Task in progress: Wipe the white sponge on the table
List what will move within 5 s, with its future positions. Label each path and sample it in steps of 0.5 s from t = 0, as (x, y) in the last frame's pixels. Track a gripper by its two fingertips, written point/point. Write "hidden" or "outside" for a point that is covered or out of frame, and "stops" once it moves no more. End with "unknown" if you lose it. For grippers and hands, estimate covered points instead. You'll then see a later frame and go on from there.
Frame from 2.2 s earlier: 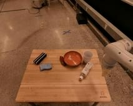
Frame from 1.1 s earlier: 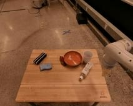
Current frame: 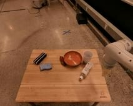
robot's right gripper: (102, 75)/(99, 63) (97, 74)/(94, 62) (82, 72)/(78, 61) (71, 71)/(67, 61) (65, 71)/(60, 62) (60, 71)/(55, 62) (60, 71)/(55, 62) (59, 70)/(54, 61) (56, 69)/(52, 61) (53, 68)/(48, 61) (50, 68)/(46, 61)

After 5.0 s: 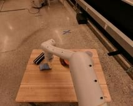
light blue sponge: (46, 67) (45, 66) (48, 66) (52, 67) (51, 71) (45, 74) (42, 74) (41, 70) (44, 66) (50, 65) (54, 68)
robot's right gripper: (50, 68)/(46, 61) (48, 66)/(47, 64) (52, 65)/(51, 64) (56, 66)/(56, 65) (55, 69)/(54, 69) (48, 72)/(48, 72) (43, 70)/(43, 70) (44, 67)/(43, 66) (47, 63)/(47, 63) (53, 63)/(53, 62) (57, 65)/(57, 64)

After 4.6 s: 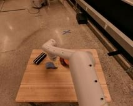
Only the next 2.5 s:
light blue sponge: (51, 65) (55, 68) (52, 73) (48, 77) (44, 77) (42, 75)
robot's right gripper: (54, 63)/(54, 62) (57, 66)/(57, 65) (55, 71)/(55, 70) (53, 76)/(49, 72) (51, 77)/(42, 70) (50, 76)/(41, 68)

